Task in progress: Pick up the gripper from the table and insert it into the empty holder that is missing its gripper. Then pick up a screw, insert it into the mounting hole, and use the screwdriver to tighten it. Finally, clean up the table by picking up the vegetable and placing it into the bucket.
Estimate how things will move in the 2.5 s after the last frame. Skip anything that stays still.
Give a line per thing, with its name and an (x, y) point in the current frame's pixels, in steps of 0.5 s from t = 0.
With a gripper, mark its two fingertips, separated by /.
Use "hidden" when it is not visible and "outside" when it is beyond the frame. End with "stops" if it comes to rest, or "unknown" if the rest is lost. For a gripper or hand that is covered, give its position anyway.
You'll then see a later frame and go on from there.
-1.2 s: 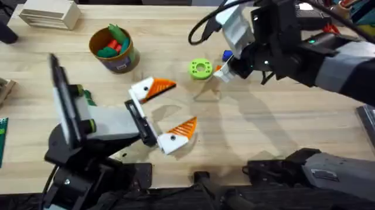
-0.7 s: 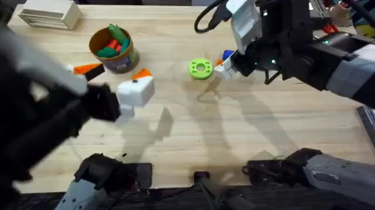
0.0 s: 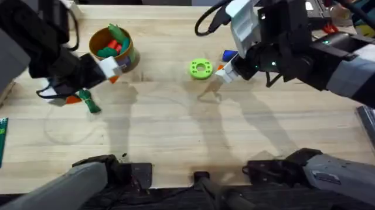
green toy vegetable: (89, 101) (89, 101) (88, 105) (94, 84) (100, 64) (107, 43)
left gripper: (81, 100)/(113, 83) (77, 107)/(104, 90) (86, 108)/(94, 102) (90, 88)/(103, 77) (94, 67)/(112, 52) (97, 47)/(120, 27)

